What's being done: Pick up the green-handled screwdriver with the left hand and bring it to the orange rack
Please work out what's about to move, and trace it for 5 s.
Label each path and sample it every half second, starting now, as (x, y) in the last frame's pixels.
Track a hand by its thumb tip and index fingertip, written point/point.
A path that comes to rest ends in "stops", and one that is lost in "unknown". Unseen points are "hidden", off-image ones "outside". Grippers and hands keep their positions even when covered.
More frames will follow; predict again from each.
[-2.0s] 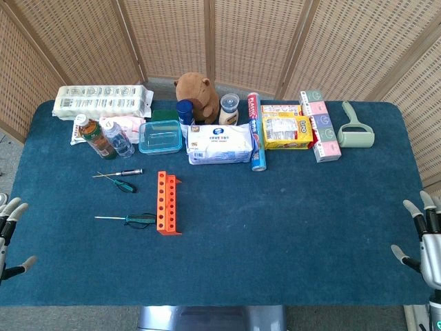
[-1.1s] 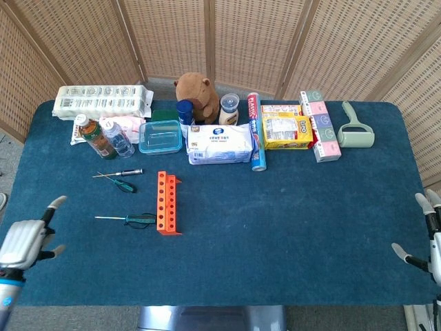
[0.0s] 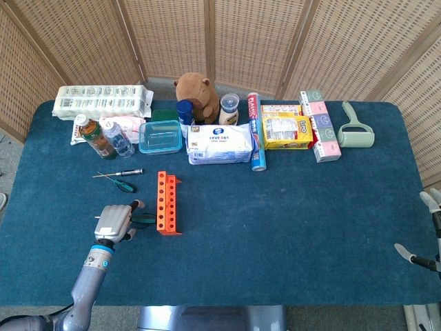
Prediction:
large green-handled screwdriver: (130, 219) (130, 219) (130, 219) (130, 217) (124, 217) (111, 218) (110, 226) (125, 243) (136, 235) (142, 232) (145, 230)
left hand: (134, 231)/(143, 205) (140, 232)/(149, 208) (141, 230)/(150, 209) (140, 230)/(148, 216) (131, 229)/(140, 216) (112, 228)/(122, 213) (108, 237)/(119, 220) (117, 256)/(128, 240) (127, 246)/(138, 230) (134, 240)/(143, 225) (137, 238)/(146, 224)
right hand: (396, 245)/(420, 193) (396, 245)/(422, 192) (395, 246)/(420, 193) (395, 246)/(420, 193) (393, 246)/(417, 194) (389, 248)/(411, 195) (385, 248)/(405, 196) (384, 248)/(403, 197) (385, 248)/(405, 197) stops

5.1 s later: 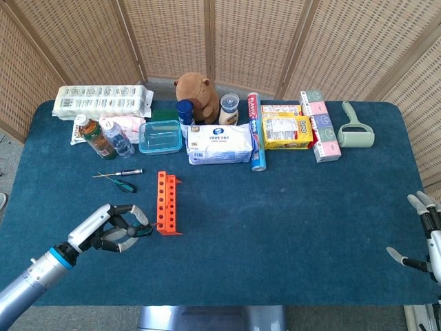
large green-handled screwdriver: (145, 229) (147, 228) (145, 232) (147, 234) (147, 230) (148, 226) (150, 220) (151, 220) (154, 220) (159, 221) (161, 222)
left hand: (137, 238)/(147, 223) (139, 237)/(149, 223) (136, 241)/(145, 226) (139, 242)/(150, 228) (141, 238)/(150, 224) (142, 232)/(151, 217) (141, 225)/(150, 210) (144, 224)/(152, 210) (145, 222)/(155, 203) (142, 220)/(153, 192) (124, 226)/(134, 181)

